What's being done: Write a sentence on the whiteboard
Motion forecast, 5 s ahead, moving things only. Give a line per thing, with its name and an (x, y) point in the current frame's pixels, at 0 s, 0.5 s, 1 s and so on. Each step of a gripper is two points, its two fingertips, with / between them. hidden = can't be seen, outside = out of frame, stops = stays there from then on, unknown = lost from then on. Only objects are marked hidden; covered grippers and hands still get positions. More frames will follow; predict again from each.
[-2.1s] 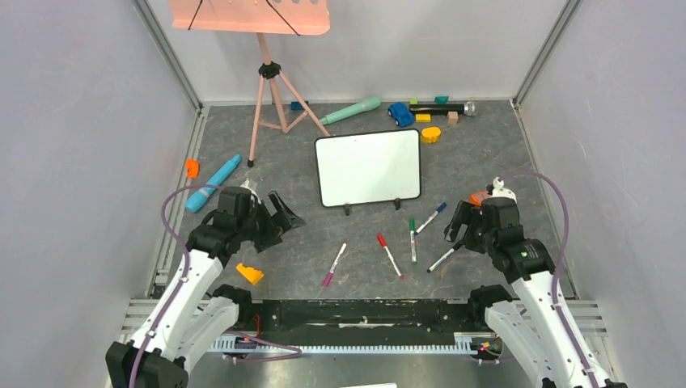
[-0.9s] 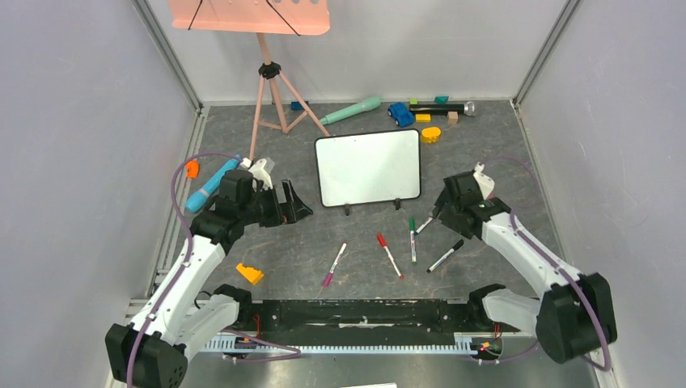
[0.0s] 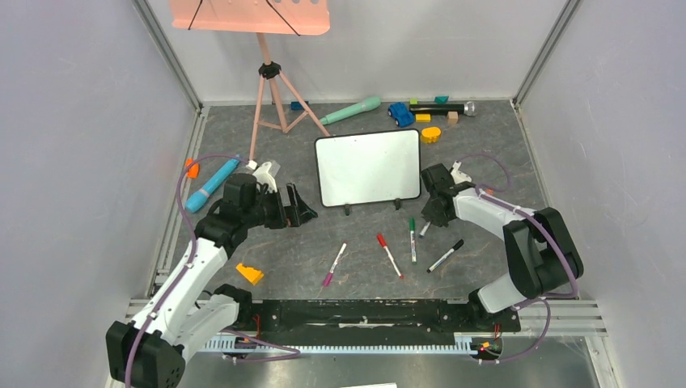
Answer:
blue marker with white barrel: (431, 219) (414, 215) (379, 212) (363, 214) (358, 216) (360, 214) (367, 197) (370, 187) (369, 184) (375, 185) (400, 193)
blue marker cap: hidden hidden (364, 192) (352, 198) (346, 201) (347, 199) (350, 182) (352, 173) (351, 171) (344, 171) (320, 177)
robot's left gripper: (293, 216)/(315, 214) (309, 214)/(328, 216) (335, 194)/(349, 191) (347, 196)/(354, 193) (350, 197)/(354, 195) (353, 194)/(353, 194) (360, 164)/(360, 164) (360, 162)/(360, 162) (359, 164)/(359, 164) (357, 163)/(357, 163) (320, 166)/(321, 166)
robot's right gripper: (430, 219)/(432, 220) (413, 207)/(413, 207) (378, 211)/(378, 211) (362, 213)/(362, 213) (356, 215)/(356, 215) (352, 216)/(366, 204) (364, 191)/(369, 193) (366, 183)/(367, 185) (362, 179)/(363, 180) (363, 180)/(363, 180) (398, 194)/(398, 195)

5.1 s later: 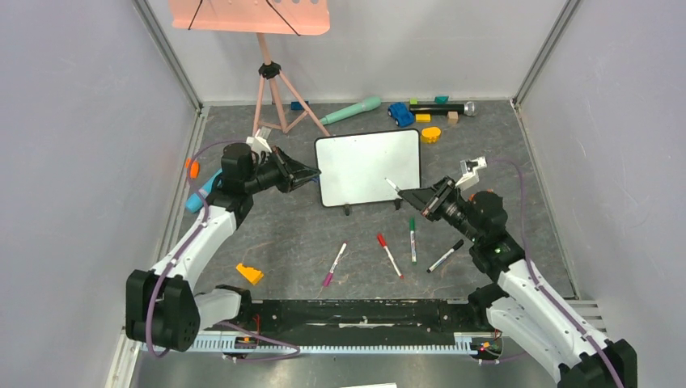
whiteboard with black frame: (368, 167) (368, 167) (368, 167) (368, 167) (368, 167) (368, 167) (368, 167) (367, 168) (365, 171) (365, 180) (368, 195)
blue marker with white barrel: (404, 194) (420, 198) (433, 208) (446, 211) hidden hidden (441, 152) (433, 154) (432, 165) (433, 177) (436, 189)
blue marker cap: (316, 178) (296, 211) (293, 226) (286, 223) stops
robot's left gripper: (318, 172)/(318, 172) (297, 215)/(297, 215) (289, 230)/(300, 224) (290, 219)/(311, 209) (300, 187)/(318, 183) (308, 168)/(324, 166) (315, 153)/(327, 154) (327, 136)/(332, 137) (335, 146)/(335, 147) (342, 159)/(342, 159) (341, 175)/(341, 175)
robot's right gripper: (400, 192)/(400, 193) (416, 196)/(417, 197) (422, 205)/(423, 205) (446, 198)/(447, 198) (455, 171)/(457, 171) (456, 151)/(457, 152) (431, 155)/(432, 155) (416, 154)/(417, 155) (415, 169)/(416, 169) (418, 179)/(419, 179) (422, 192)/(423, 192)

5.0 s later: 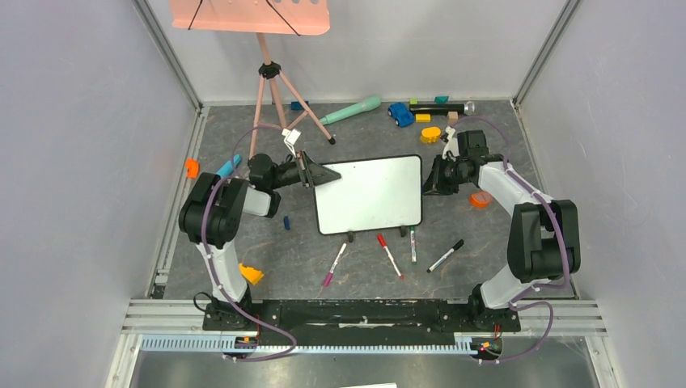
blue marker with white barrel: (436, 190) (445, 184) (453, 185) (457, 189) (459, 192) (456, 192) (450, 186) (447, 174) (444, 168) (441, 164) (440, 159)
robot's left gripper: (341, 175)/(341, 175) (337, 171)/(343, 174) (310, 173)/(322, 175) (298, 175)/(311, 179) (293, 185)/(308, 187) (299, 189)/(311, 191) (298, 198)/(310, 201) (303, 194)/(313, 192) (302, 187)/(309, 186) (300, 186)/(306, 185) (306, 182)/(306, 182)
robot's right gripper: (422, 192)/(423, 192) (434, 186)/(435, 187) (444, 184)/(446, 184) (448, 188)/(449, 188) (451, 189)/(452, 189) (448, 189)/(450, 189) (443, 182)/(444, 182) (439, 165)/(441, 165) (437, 163)/(438, 163) (432, 157)/(433, 158) (430, 155)/(431, 156)

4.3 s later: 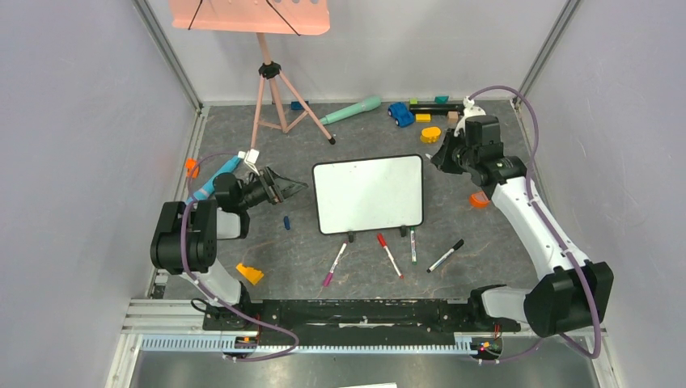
blue marker with white barrel: (442, 166) (440, 161) (438, 156) (440, 153) stops
robot's left gripper: (300, 187)/(307, 185) (305, 187)/(306, 186) (305, 184)/(306, 181) (303, 186)/(306, 186) (307, 192)/(307, 192) (307, 194)/(307, 194) (311, 201)/(311, 201) (315, 194)/(317, 203) (326, 197)/(327, 204) (332, 199)/(332, 201) (345, 200)/(345, 201)
robot's right gripper: (434, 160)/(435, 160) (430, 156)/(431, 156) (431, 149)/(432, 150) (432, 145)/(434, 146) stops

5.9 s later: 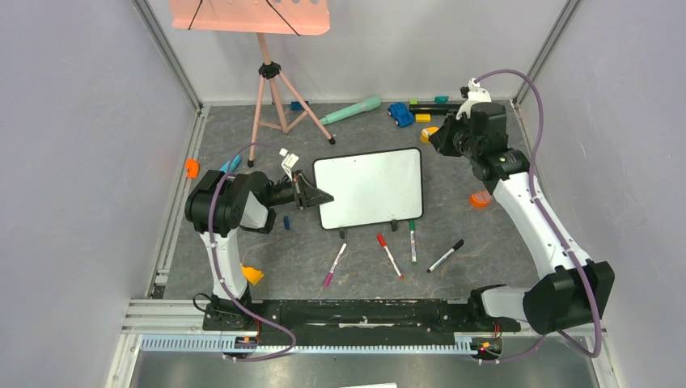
blue marker with white barrel: (438, 146) (424, 141) (416, 144) (409, 149) (410, 153) (411, 154) (397, 155) (377, 159) (365, 164) (354, 167) (350, 168)
robot's right gripper: (432, 138)/(433, 138) (415, 135)/(416, 135) (405, 135)/(407, 135) (398, 143)/(399, 143) (407, 146)/(408, 146) (404, 149)/(405, 149) (396, 153)/(397, 153) (371, 154)/(373, 153) (356, 155)/(357, 154) (347, 164)/(349, 163) (343, 163)/(344, 162)

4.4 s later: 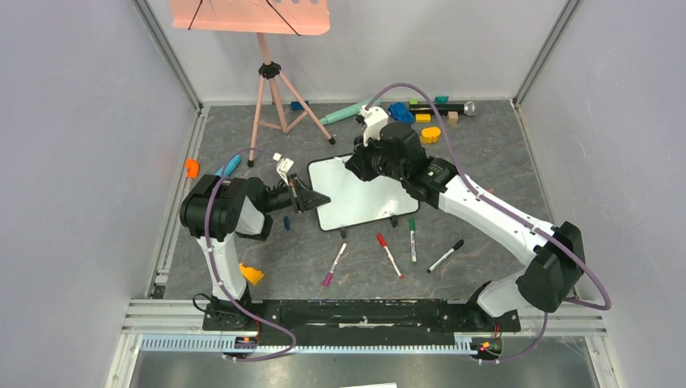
blue marker with white barrel: (355, 167) (351, 167) (346, 174) (342, 180) (343, 182) (352, 193) (350, 189) (345, 183) stops
robot's right gripper: (348, 163)/(349, 163) (343, 163)/(345, 162) (336, 173)/(337, 172) (333, 178)/(335, 177) (335, 180)/(336, 179) (350, 195)/(351, 195) (342, 183)/(343, 182) stops

